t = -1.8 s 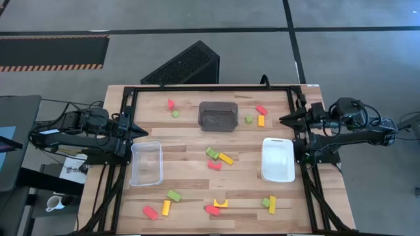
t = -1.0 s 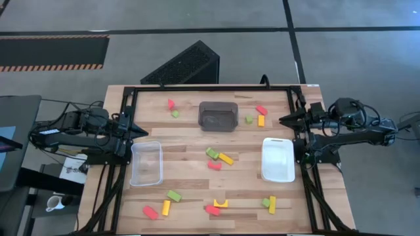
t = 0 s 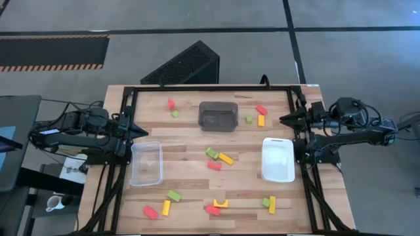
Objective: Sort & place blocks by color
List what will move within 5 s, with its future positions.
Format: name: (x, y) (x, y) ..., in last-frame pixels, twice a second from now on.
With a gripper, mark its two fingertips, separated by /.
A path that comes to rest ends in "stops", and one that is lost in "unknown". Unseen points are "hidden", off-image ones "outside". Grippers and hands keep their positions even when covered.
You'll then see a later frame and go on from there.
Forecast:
robot's right gripper: (280, 122)/(279, 119) (281, 118)/(281, 115) (269, 105)/(270, 101) (258, 107)/(263, 99) (258, 105)/(263, 99) (252, 116)/(257, 107) (250, 118)/(256, 110) (247, 118)/(254, 111) (243, 120)/(251, 114) (246, 120)/(254, 114) (246, 121)/(254, 115)

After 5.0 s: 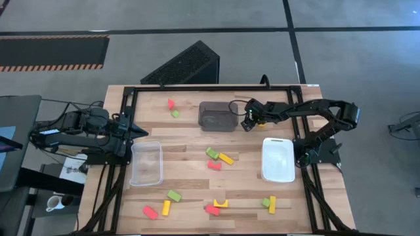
robot's right gripper: (246, 121)/(254, 115) (246, 122)/(253, 118) (247, 120)/(251, 117) (234, 116)/(236, 112) (222, 123)/(225, 117) (228, 117)/(231, 113) (224, 121)/(226, 115) (221, 126)/(224, 121) (220, 126)/(224, 118) (225, 121)/(229, 112) (239, 131)/(244, 121)

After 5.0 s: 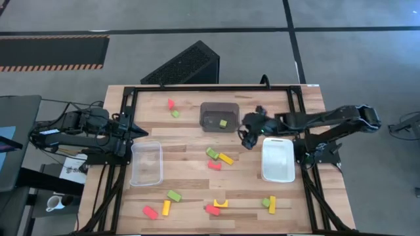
robot's left gripper: (149, 134)/(149, 134) (149, 134)/(149, 134) (150, 131)/(150, 131) (163, 115)/(163, 115) (185, 116)/(185, 116) (168, 92)/(177, 97) (169, 95)/(178, 99) (165, 98)/(174, 101) (167, 102)/(177, 104) (166, 102)/(174, 104) (171, 104)/(174, 105)
robot's right gripper: (238, 131)/(243, 121) (242, 131)/(247, 121) (244, 134)/(248, 122) (247, 142)/(248, 130) (255, 135)/(256, 124) stops

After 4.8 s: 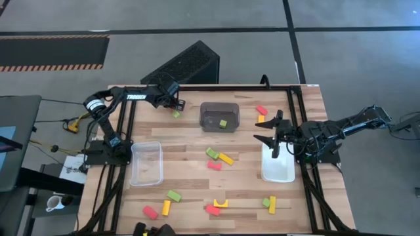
robot's left gripper: (170, 103)/(173, 104) (171, 101)/(174, 103) (159, 133)/(161, 136) (143, 152)/(146, 155) (149, 160)/(152, 163) (148, 161)/(152, 164) (148, 160)/(154, 166) (173, 150)/(176, 156) (186, 145)/(186, 145) (192, 134)/(192, 134) (195, 123)/(195, 123)
robot's right gripper: (254, 136)/(255, 125) (254, 134)/(256, 123) (254, 133)/(257, 122) (254, 133)/(257, 122) (254, 133)/(257, 122) (254, 133)/(257, 122) (254, 134)/(257, 123) (254, 130)/(257, 120) (254, 125)/(258, 115) (252, 123)/(257, 114) (261, 111)/(269, 106)

